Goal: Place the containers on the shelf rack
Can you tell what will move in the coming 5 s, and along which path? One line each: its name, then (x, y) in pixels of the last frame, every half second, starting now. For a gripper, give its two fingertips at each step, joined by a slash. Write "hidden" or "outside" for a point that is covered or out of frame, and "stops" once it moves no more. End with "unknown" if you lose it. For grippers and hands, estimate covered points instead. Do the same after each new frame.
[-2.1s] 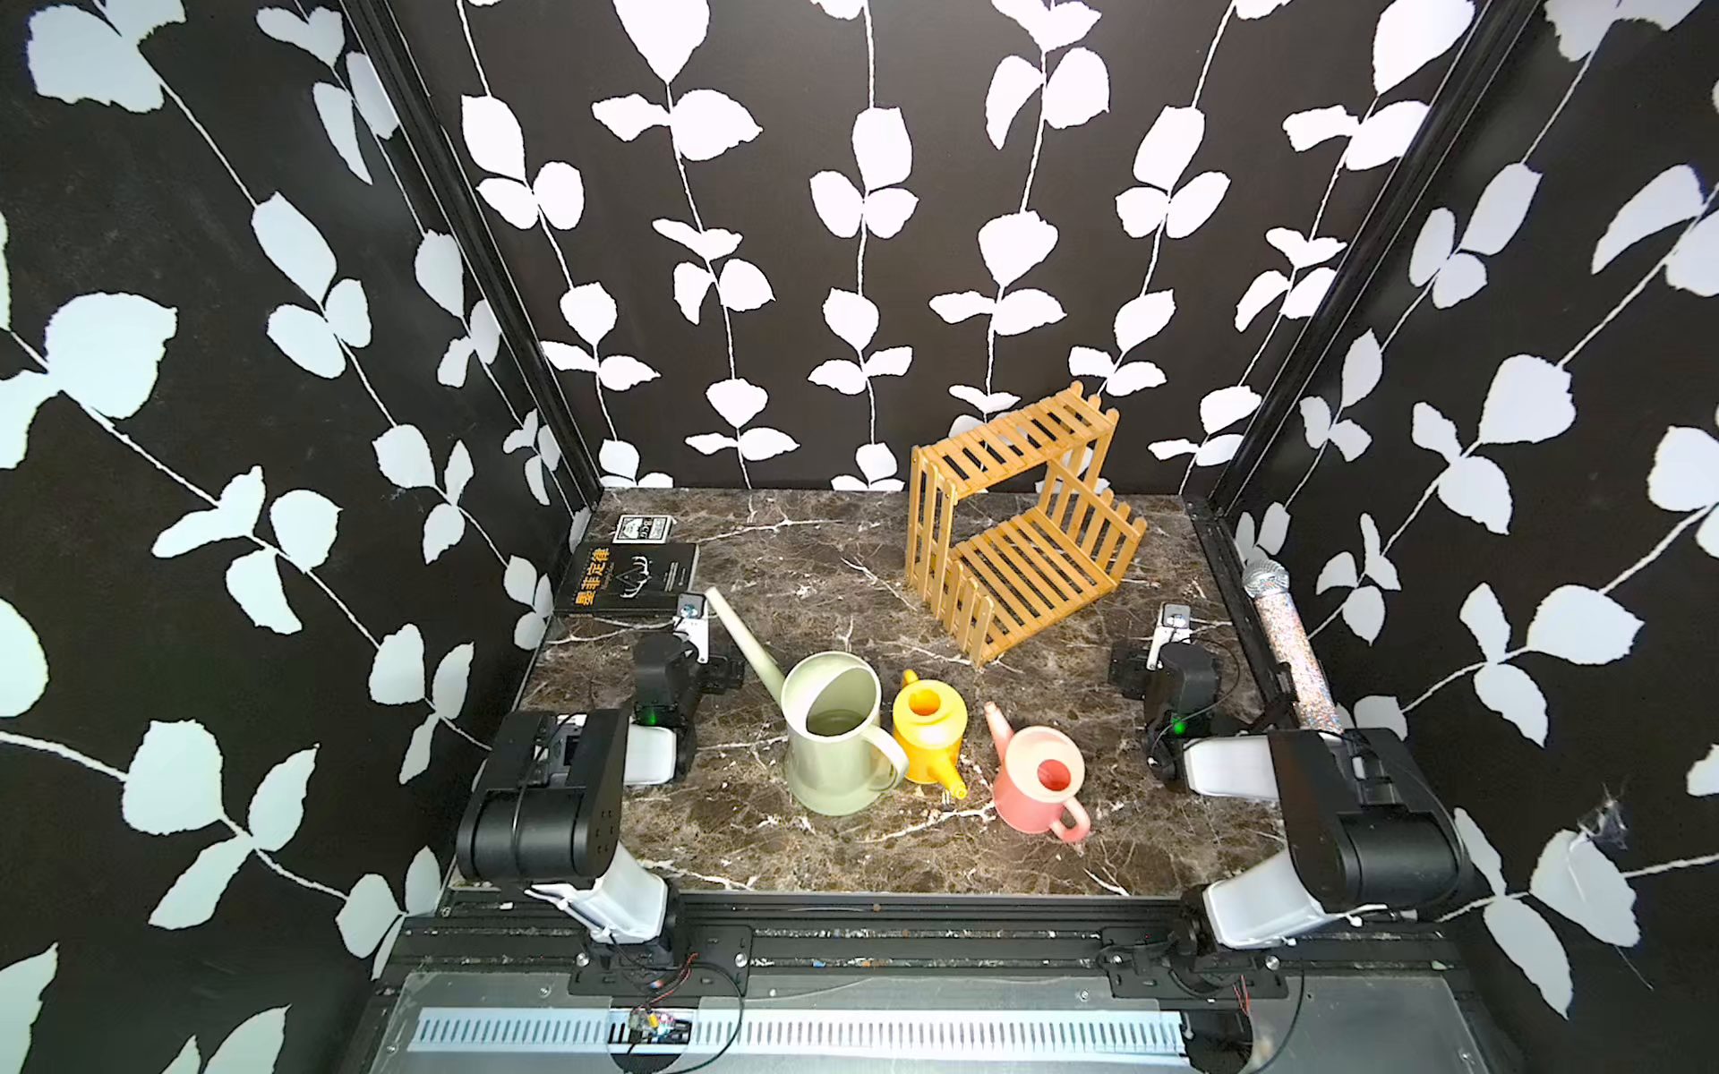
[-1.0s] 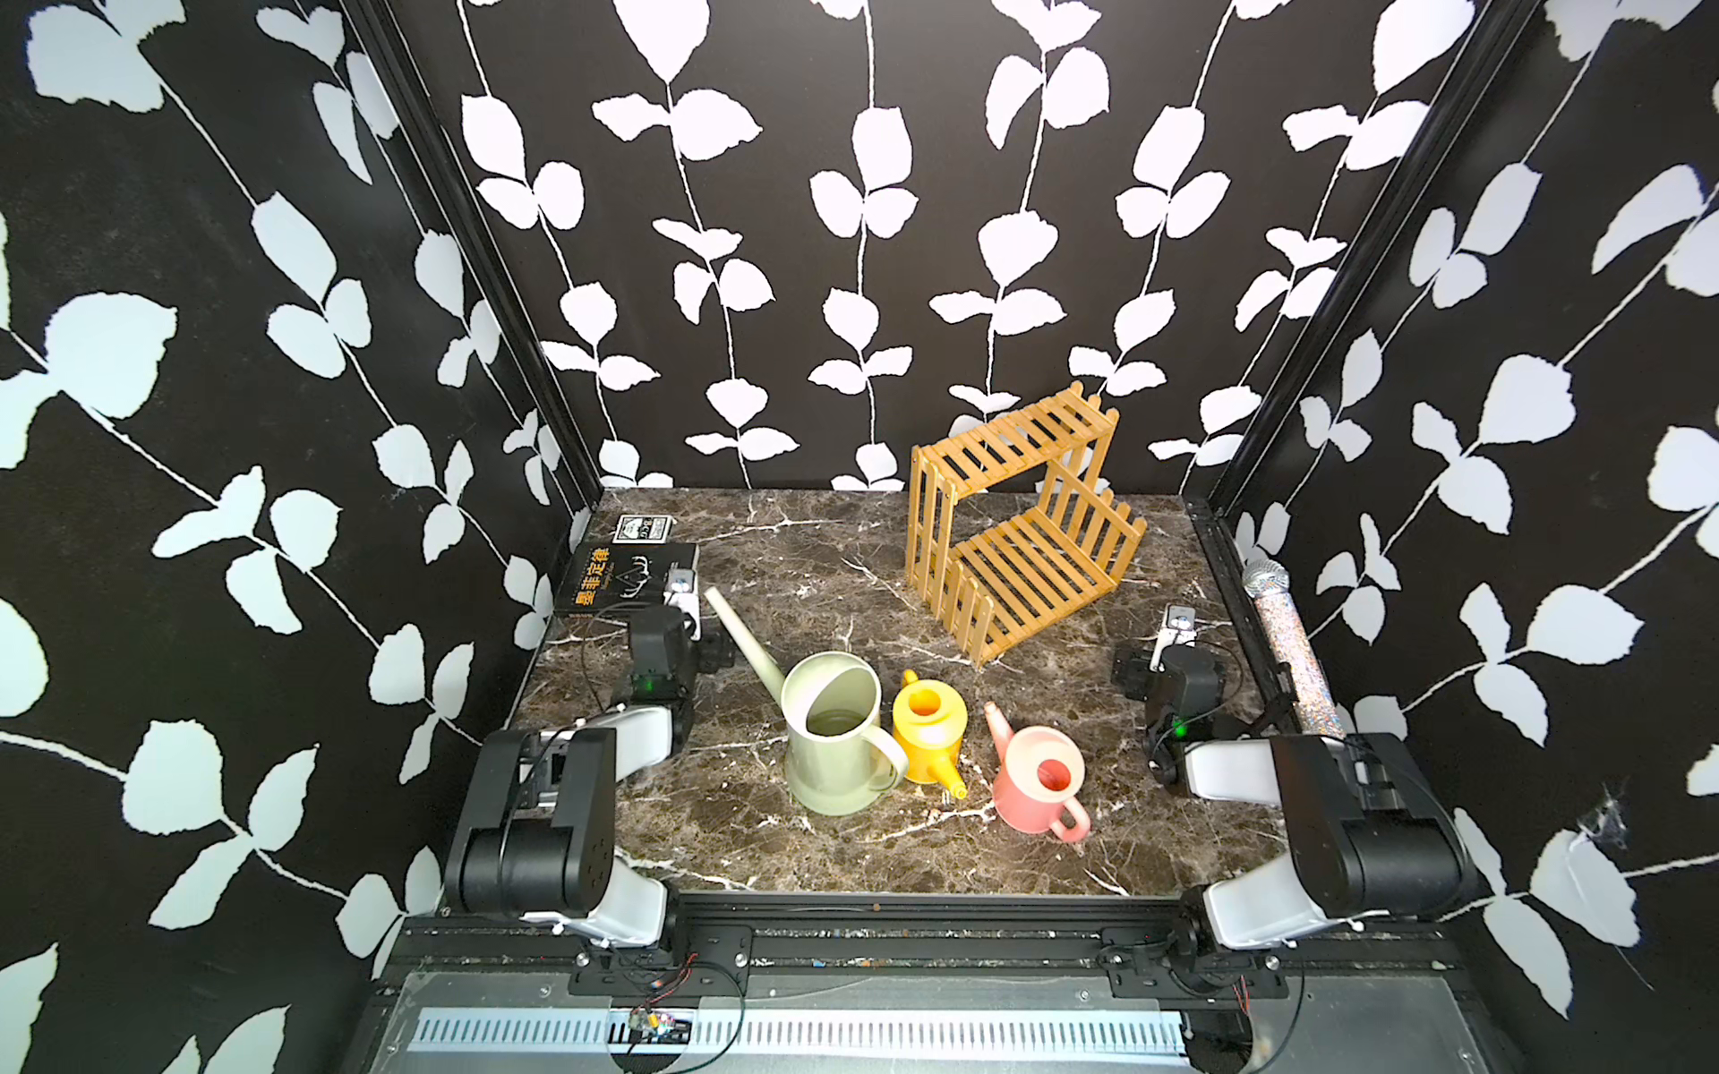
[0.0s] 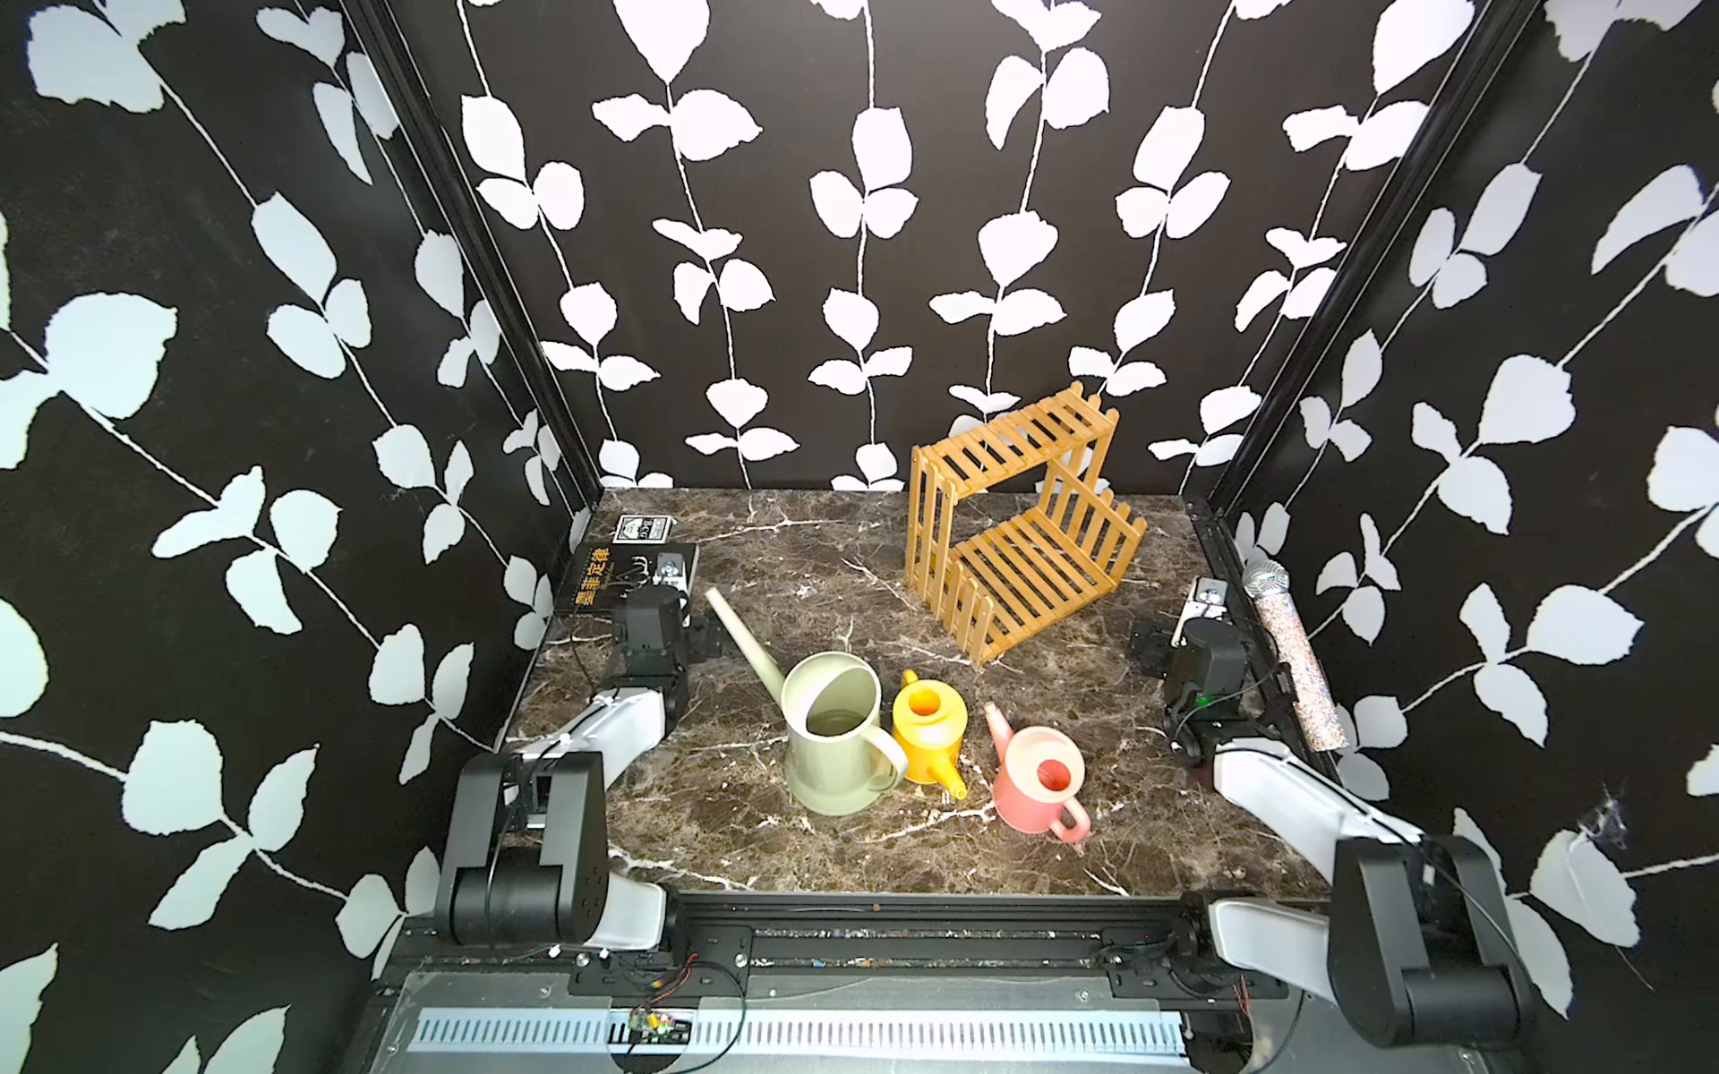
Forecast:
wooden shelf rack: (1021, 524) (1021, 524) (1021, 524) (1021, 524) (1021, 524) (1009, 526) (991, 525) (981, 522) (971, 518) stops
robot's left gripper: (639, 613)/(704, 613) (613, 583)/(683, 585) (614, 596)/(685, 599) stops
robot's right gripper: (1149, 613)/(1218, 630) (1144, 603)/(1209, 626) (1064, 582)/(1116, 597) (991, 579)/(1039, 588) (944, 578)/(985, 585) (911, 580)/(949, 589) (874, 567)/(911, 578) (855, 542)/(892, 557) (833, 519)/(870, 534) (835, 528)/(875, 543) (935, 525)/(983, 536)

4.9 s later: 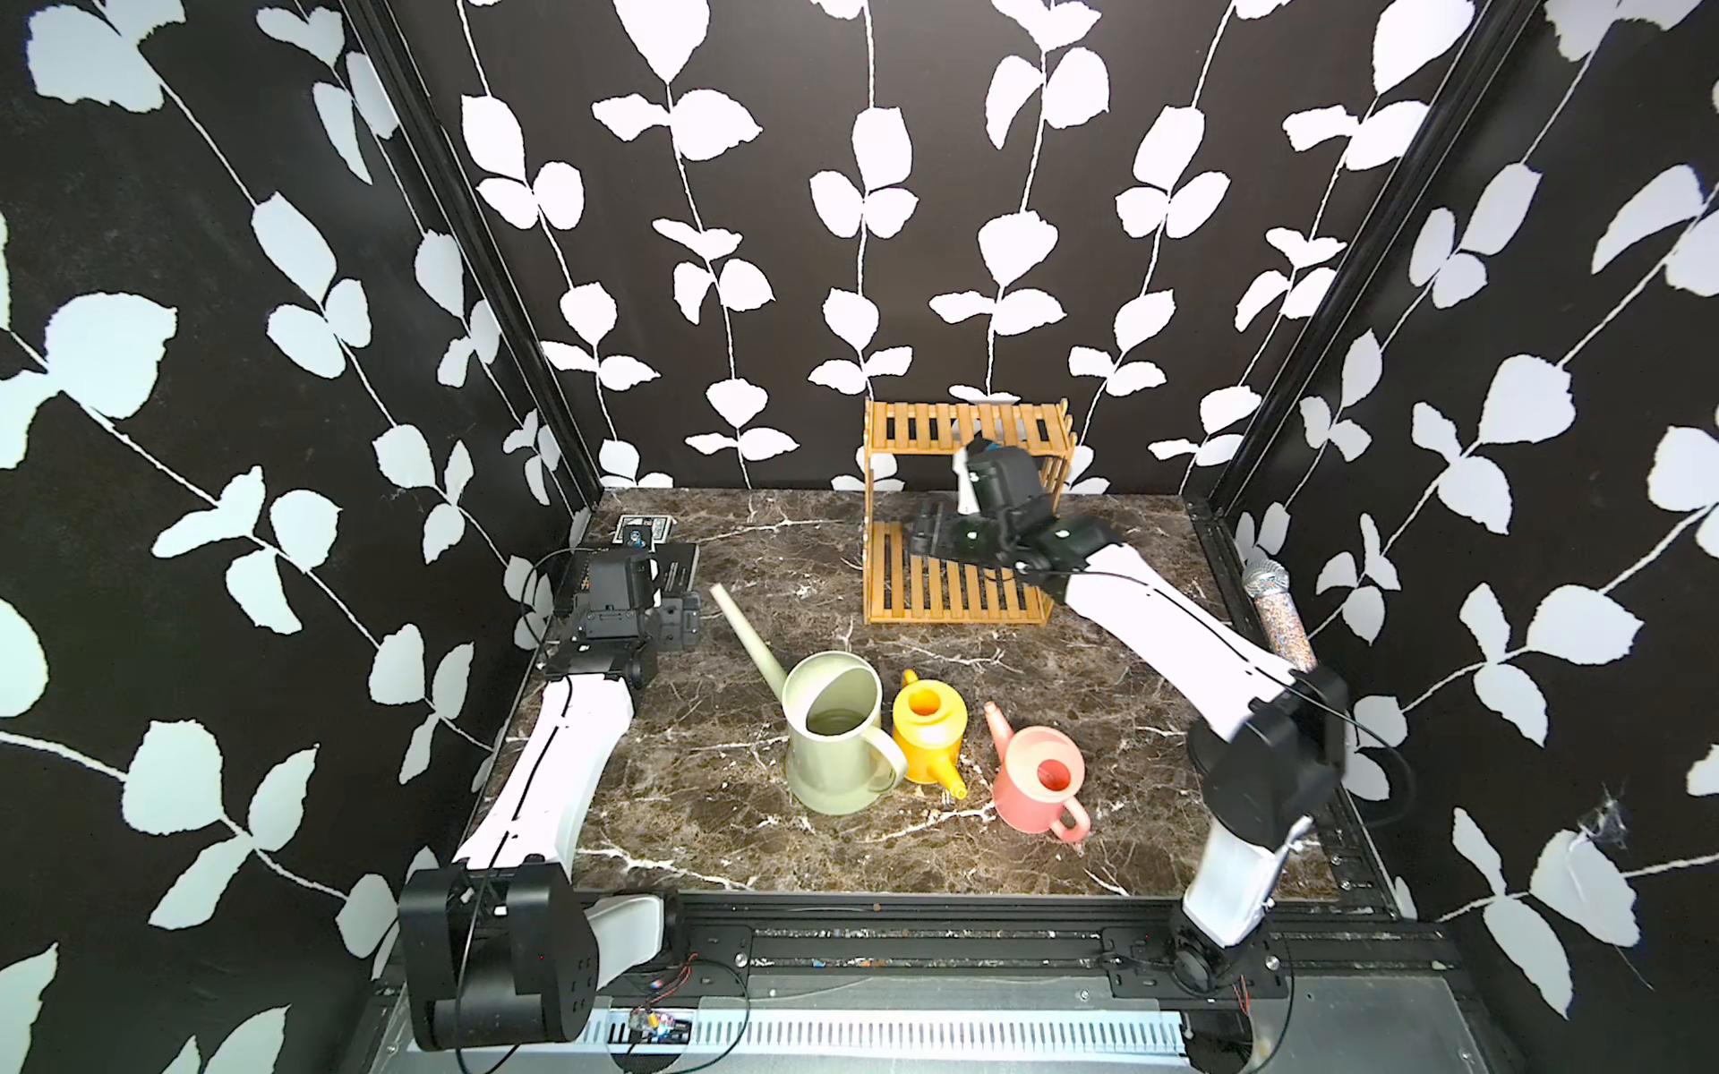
robot's left gripper: (607, 608)/(679, 606) (607, 608)/(680, 606) (607, 608)/(679, 606) (606, 608)/(678, 606) (605, 608)/(677, 606) (606, 608)/(678, 606) (607, 608)/(679, 605) (603, 607)/(676, 609) (624, 602)/(695, 610) (665, 571)/(730, 582) (728, 544)/(787, 563)
robot's right gripper: (904, 526)/(952, 536) (1028, 538)/(1079, 545) (1047, 549)/(1079, 552) (1042, 541)/(1064, 543) (1055, 535)/(1074, 537) (1043, 536)/(1046, 536) (1033, 536)/(1036, 536) (1026, 531)/(1044, 533) (1075, 575)/(1118, 578) (1109, 645)/(1180, 646) (1137, 684)/(1215, 683)

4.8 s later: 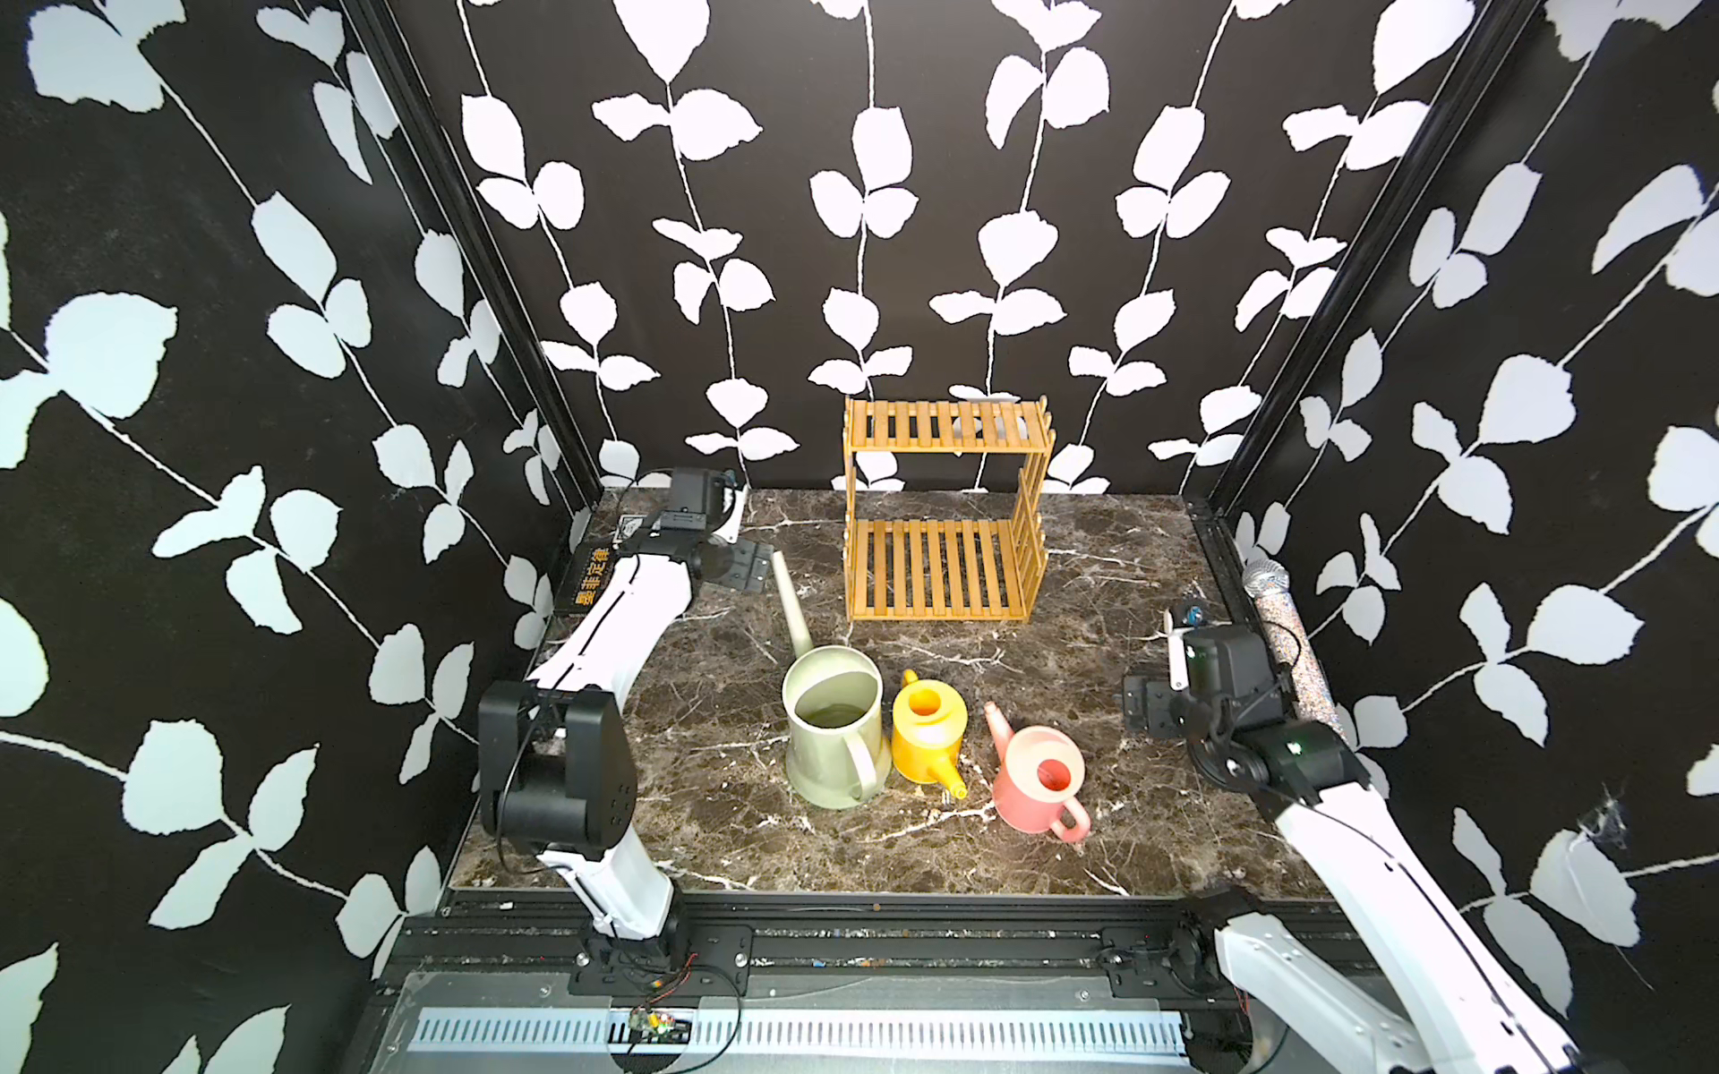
large green watering can: (833, 712) (836, 708) (839, 705) (840, 703) (841, 701) (841, 701) (841, 700) (841, 699) (842, 696) (846, 686) (856, 655)
robot's left gripper: (701, 550)/(762, 565) (767, 529)/(824, 553) (822, 535)/(874, 567) (803, 505)/(862, 544) (778, 635)/(835, 676) (777, 714)/(826, 760) (777, 739)/(827, 768) (796, 724)/(826, 740) (805, 709)/(814, 715) (807, 695)/(816, 700) (813, 644)/(823, 649)
robot's right gripper: (1129, 683)/(1205, 681) (1160, 685)/(1242, 682) (1172, 700)/(1256, 698) (1169, 697)/(1252, 695) (1165, 698)/(1247, 695) (1165, 698)/(1247, 695) (1165, 698)/(1247, 694) (1169, 694)/(1252, 694) (1187, 689)/(1273, 703) stops

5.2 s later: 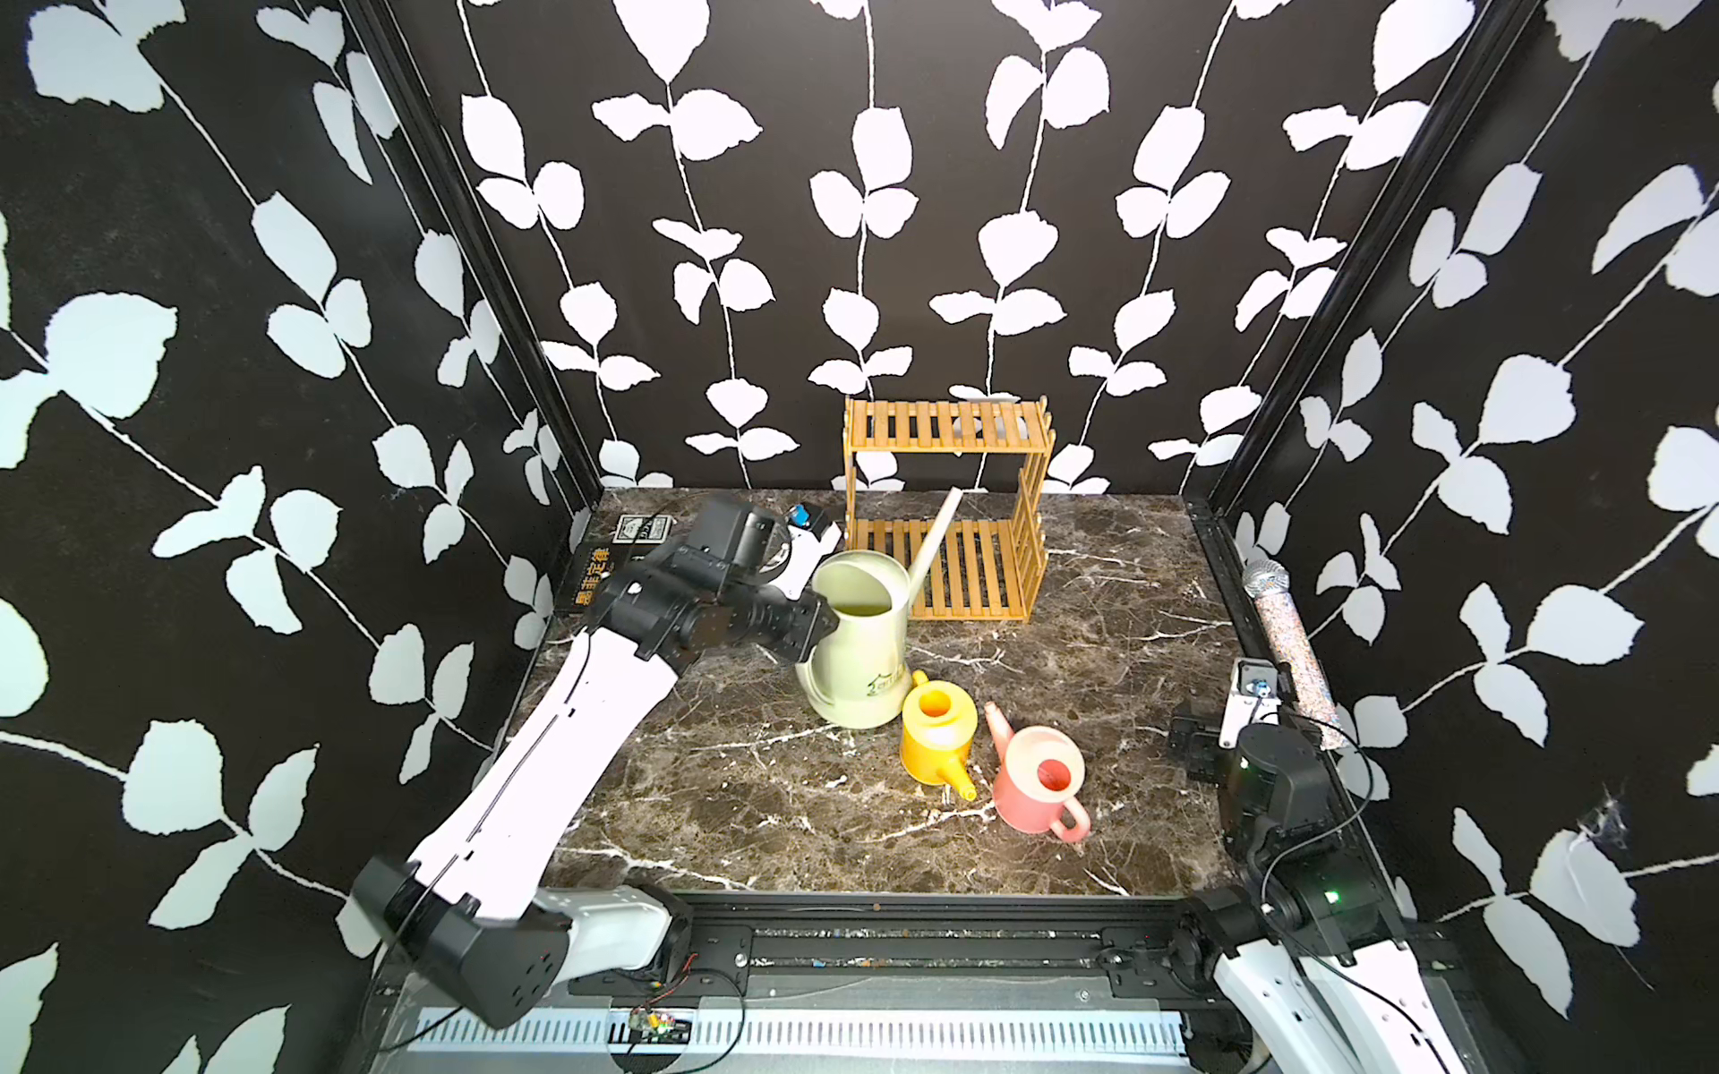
large green watering can: (862, 631) (884, 580) (924, 572) (927, 550) (933, 537) (943, 530) stops
robot's left gripper: (827, 620)/(836, 624) (860, 566)/(870, 569) (909, 554)/(919, 556) (925, 539)/(935, 541) (936, 528)/(946, 529) (946, 525)/(956, 526) (943, 521)/(953, 521) (945, 530)/(964, 529) (951, 543)/(975, 544) stops

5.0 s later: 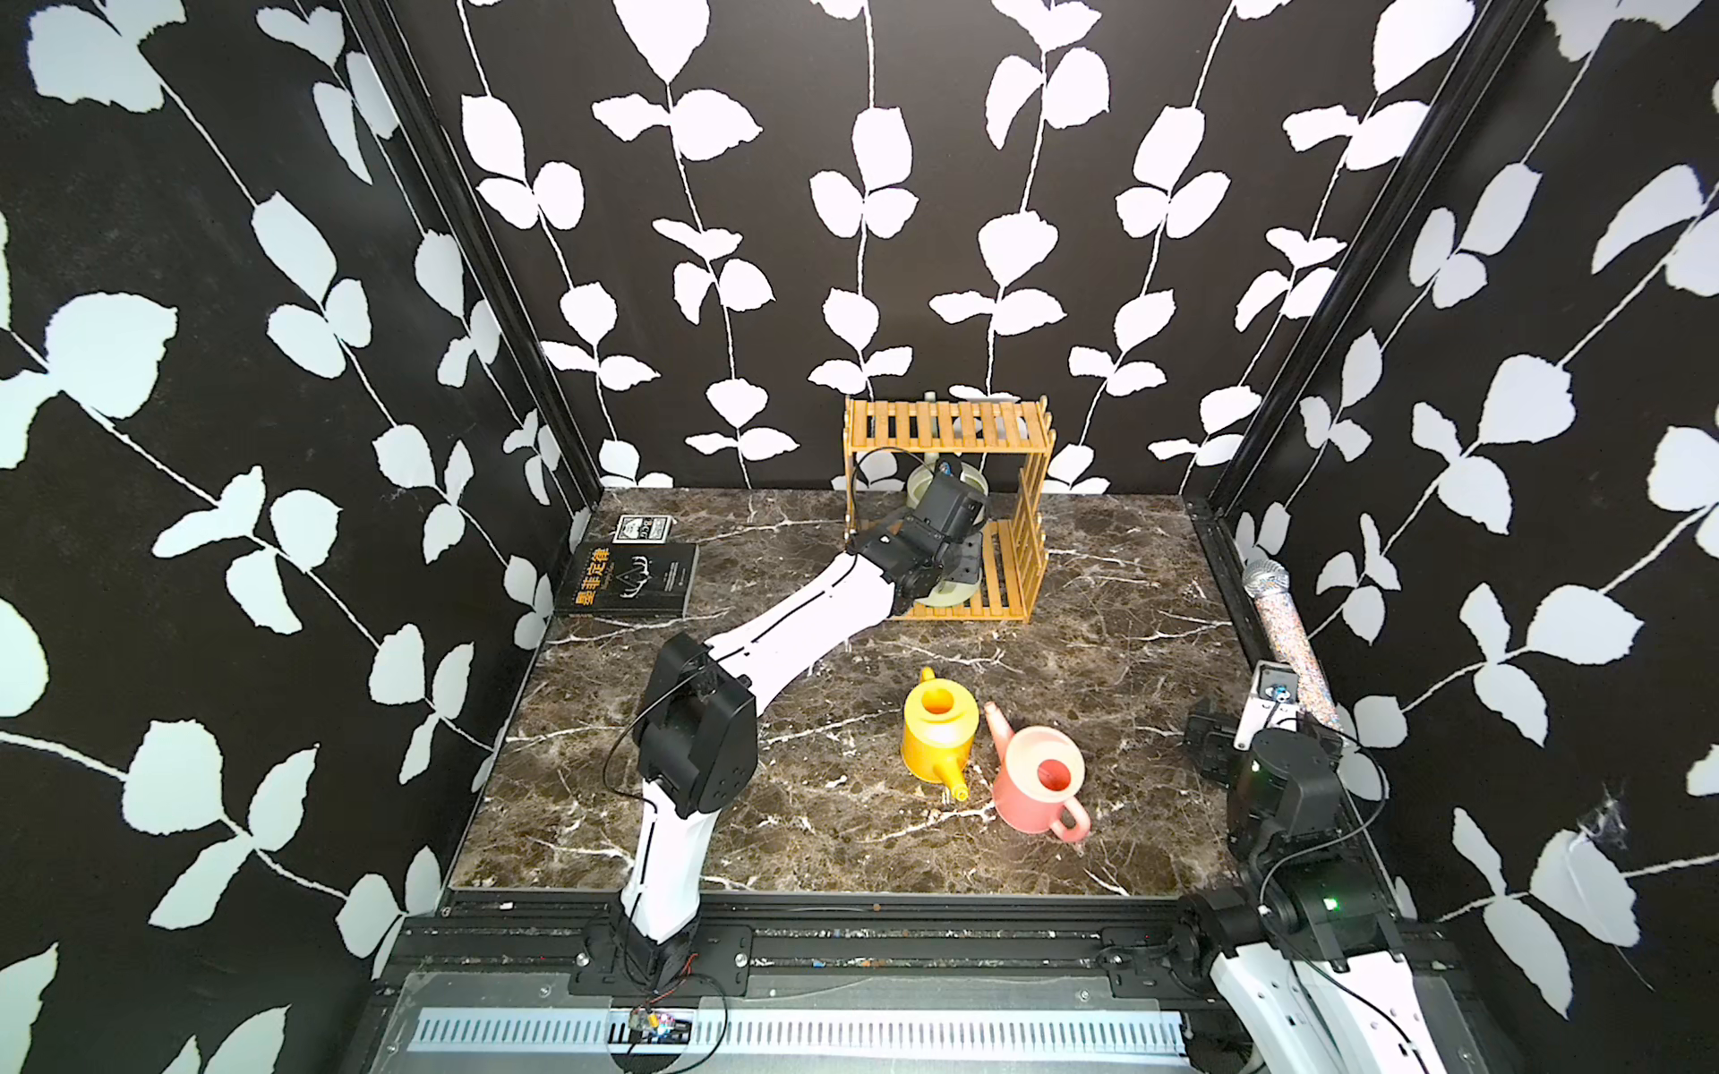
robot's left gripper: (944, 543)/(967, 545) (944, 542)/(964, 544) (932, 546)/(966, 551) (894, 544)/(942, 559) (820, 559)/(877, 581) (774, 575)/(836, 594) (781, 573)/(840, 590) (816, 542)/(862, 550) (832, 551)/(862, 555) (848, 552)/(852, 553) (842, 571)/(845, 571)
robot's right gripper: (1208, 694)/(1296, 713) (1208, 695)/(1295, 714) (1207, 695)/(1295, 714) (1202, 695)/(1289, 713) (1197, 697)/(1284, 712) (1188, 691)/(1275, 697) (1144, 647)/(1222, 655) (1091, 575)/(1150, 588) (1031, 533)/(1073, 540) (1033, 544)/(1040, 545) (1038, 566)/(1040, 566)

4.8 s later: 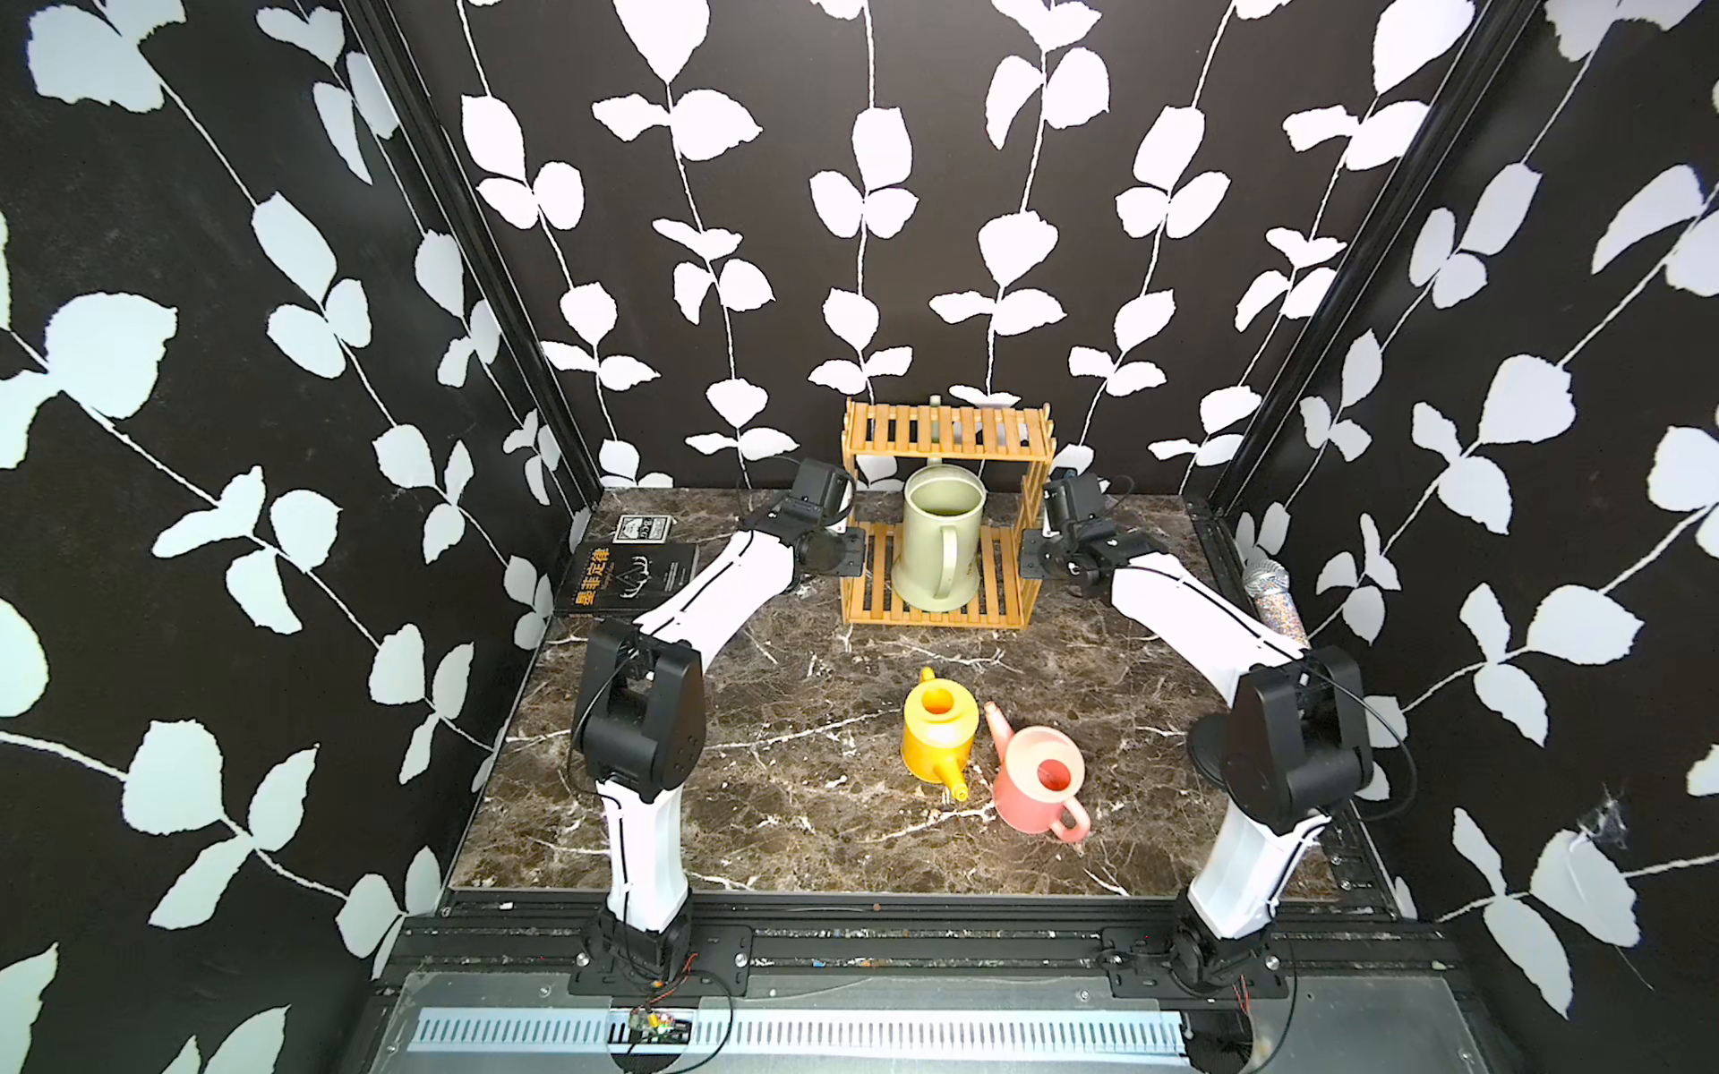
robot's left gripper: (847, 556)/(851, 556) (844, 588)/(847, 588) (851, 596)/(865, 596) (830, 581)/(864, 585) (802, 568)/(859, 584) (772, 582)/(833, 599) (741, 582)/(803, 594) (727, 580)/(790, 589) stops
robot's right gripper: (1034, 551)/(1036, 551) (1047, 581)/(1050, 581) (1048, 579)/(1051, 579) (1059, 577)/(1081, 579) (1085, 652)/(1130, 659) (1069, 742)/(1125, 747) (1065, 802)/(1105, 802) (1053, 808)/(1085, 804) (1051, 800)/(1071, 799) stops

